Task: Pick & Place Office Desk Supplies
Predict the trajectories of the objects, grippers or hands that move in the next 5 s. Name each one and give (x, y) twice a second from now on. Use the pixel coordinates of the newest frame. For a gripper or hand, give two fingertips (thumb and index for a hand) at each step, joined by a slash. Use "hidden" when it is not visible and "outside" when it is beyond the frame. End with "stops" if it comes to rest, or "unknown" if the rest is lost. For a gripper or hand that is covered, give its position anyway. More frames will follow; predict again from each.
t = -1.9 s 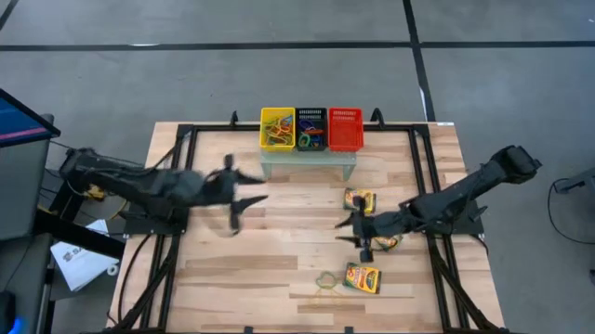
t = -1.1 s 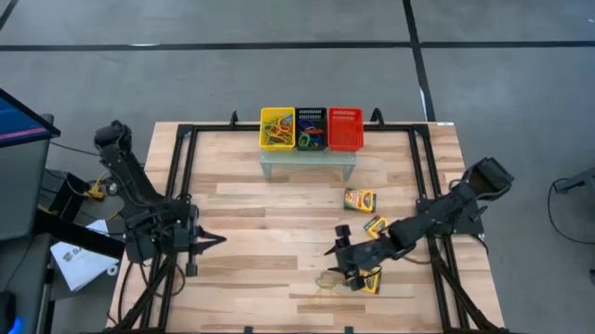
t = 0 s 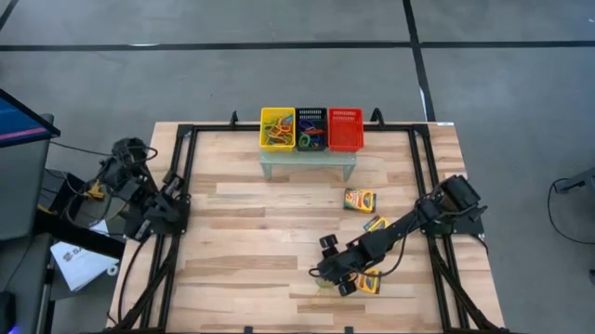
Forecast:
green rubber band: (326, 280) (326, 280) (326, 280) (324, 268) (319, 254) (299, 225) (291, 190) (282, 155) (276, 135) stops
robot's left gripper: (178, 218)/(178, 218) (184, 229)/(184, 229) (201, 233)/(201, 233) (219, 232)/(219, 232) (218, 226)/(218, 226) (225, 217)/(225, 217) (229, 200)/(229, 200) (230, 195)/(230, 195) stops
robot's right gripper: (326, 277)/(321, 266) (326, 271)/(326, 271) (325, 268)/(325, 268) (322, 257)/(322, 257) (317, 247)/(317, 247) (299, 218)/(299, 218) (285, 148)/(285, 148) (281, 118)/(281, 118) (281, 126)/(284, 119) (285, 127)/(290, 112) (319, 225)/(316, 212)

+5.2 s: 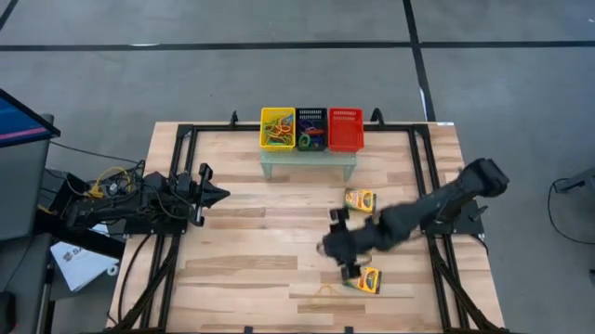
robot's right gripper: (326, 253)/(324, 241) (327, 284)/(325, 268) (330, 290)/(330, 275) (323, 300)/(323, 285) (323, 300)/(324, 286) (329, 289)/(330, 285) (326, 284)/(326, 284) (322, 275)/(322, 275) (320, 246)/(320, 246) (315, 257)/(315, 256) (324, 288)/(325, 275)

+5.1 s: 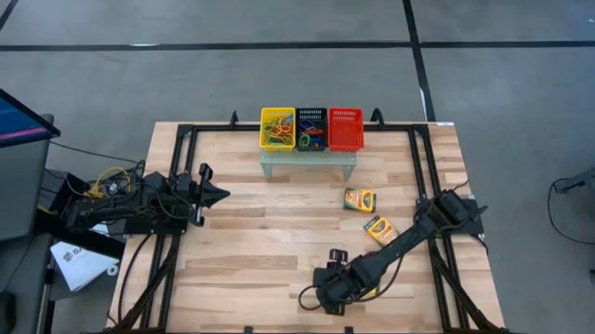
yellow rubber band: hidden (317, 269) (317, 269) (308, 237) (299, 206) (295, 169) (298, 125) (291, 127) (284, 128) (278, 129) (276, 130)
robot's right gripper: (324, 290)/(325, 277) (330, 283)/(330, 279) (329, 277)/(329, 277) (318, 256)/(318, 256) (305, 216)/(305, 216) (290, 155)/(290, 155) (298, 104)/(298, 104) (289, 102)/(289, 102) (280, 110)/(280, 110) (284, 117)/(289, 110) (349, 123)/(357, 111)

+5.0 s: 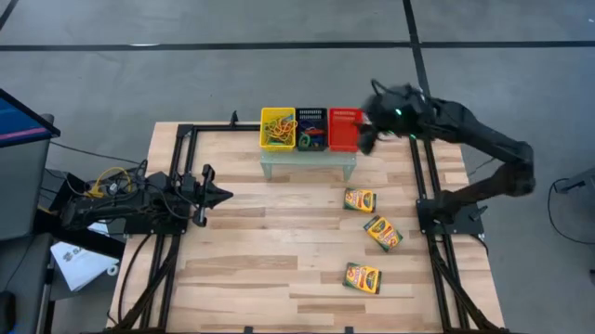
robot's right gripper: (349, 123)/(357, 111) (375, 172)/(386, 163) (381, 196)/(391, 192) (374, 201)/(383, 199) (367, 202)/(376, 200) (366, 206)/(369, 205) (365, 205)/(365, 205) (366, 199)/(366, 199) (369, 192)/(369, 192) (366, 194)/(366, 194) (364, 195)/(364, 195)

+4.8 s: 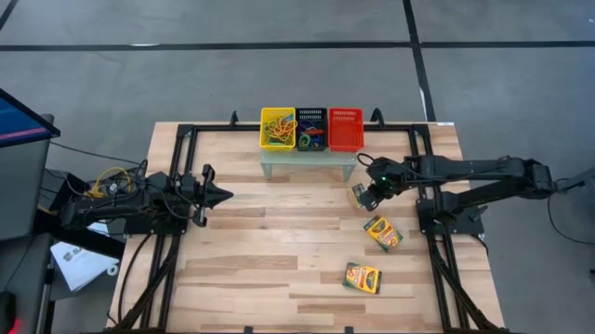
yellow and green crayon box: (360, 196) (362, 195) (364, 192) (368, 189) (368, 190) (368, 190) (367, 189) (366, 188) (366, 188) (365, 186) (358, 153)
robot's right gripper: (365, 195)/(365, 195) (365, 196)/(365, 196) (369, 190)/(369, 190) (374, 184)/(374, 184) (373, 186)/(378, 182) (371, 187)/(379, 180) (368, 194)/(378, 183) (364, 192)/(374, 182) (367, 191)/(373, 186) (368, 187)/(370, 185) (361, 164)/(364, 161)

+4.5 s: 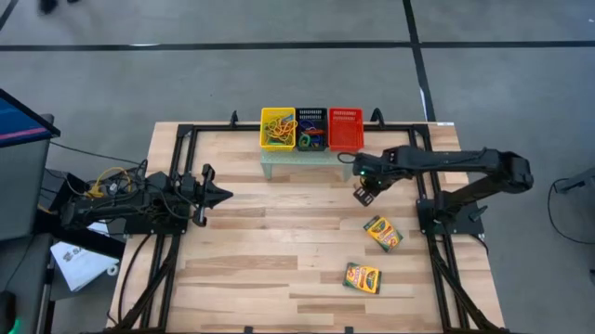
yellow and green crayon box: (365, 186) (358, 153) (350, 120) (346, 109) (346, 112) (345, 115) (344, 117) stops
human hand: outside outside outside (398, 332)/(404, 328) (394, 332)/(402, 323) (390, 328)/(395, 316) (388, 328)/(393, 316) (386, 328)/(392, 316) (385, 326)/(391, 313) (384, 322)/(392, 307) (383, 319)/(393, 304)
robot's right gripper: (368, 187)/(370, 185) (361, 164)/(364, 161) (353, 116)/(354, 112) (351, 109)/(352, 105) (352, 111)/(352, 107) (350, 114)/(350, 110) (350, 118)/(350, 114) (351, 121)/(350, 118) (349, 120)/(348, 115) (346, 121)/(346, 111) (348, 118)/(348, 105)

